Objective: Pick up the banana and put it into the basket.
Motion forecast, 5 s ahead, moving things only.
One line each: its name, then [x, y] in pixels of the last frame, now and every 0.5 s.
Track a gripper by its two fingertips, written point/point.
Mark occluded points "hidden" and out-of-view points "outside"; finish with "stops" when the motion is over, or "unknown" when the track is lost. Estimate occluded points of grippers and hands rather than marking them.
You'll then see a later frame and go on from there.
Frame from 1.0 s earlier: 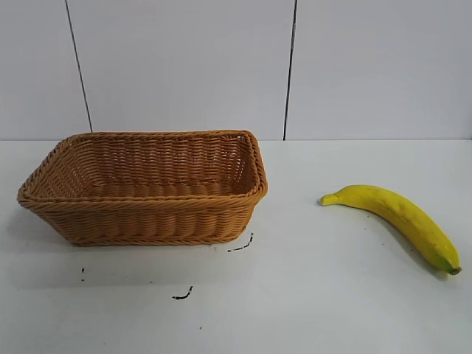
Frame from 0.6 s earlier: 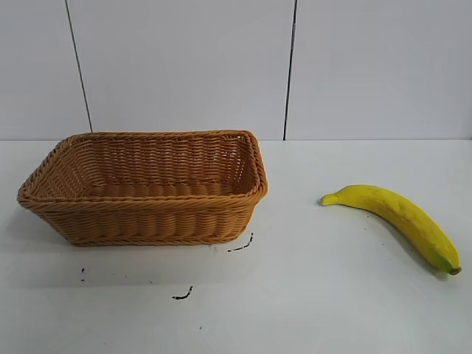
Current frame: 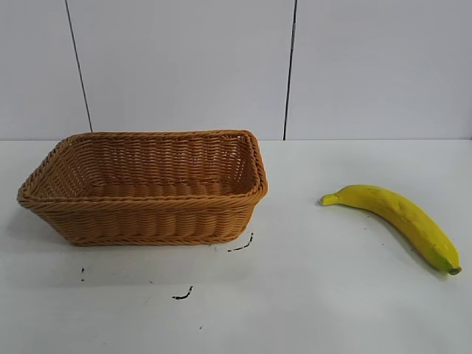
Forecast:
yellow banana: [401, 218] [401, 218] [401, 218] [401, 218] [398, 218] [412, 164] [395, 72] [270, 69] [133, 119] [141, 160] [144, 161]
black robot gripper: outside outside [382, 187]/[444, 176] [371, 223]/[426, 214] [388, 227]/[419, 217] [404, 176]/[435, 166] [386, 84]/[420, 73] [266, 81]/[290, 69] [133, 131]/[147, 120] [139, 173]/[153, 160] [142, 173]/[156, 160]

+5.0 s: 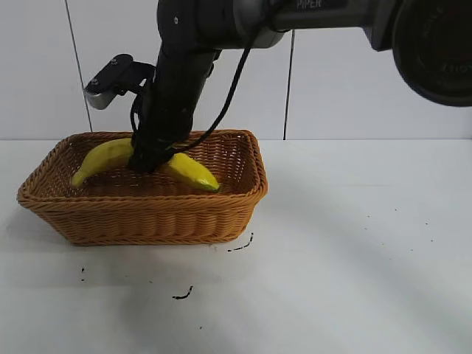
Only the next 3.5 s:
yellow banana: [144, 161] [150, 184] stops
black robot gripper: [142, 173]/[156, 160] [148, 162]/[176, 146] [219, 85]/[275, 85] [343, 88]/[401, 88] [373, 72]/[430, 73] [465, 108]/[471, 109] outside outside

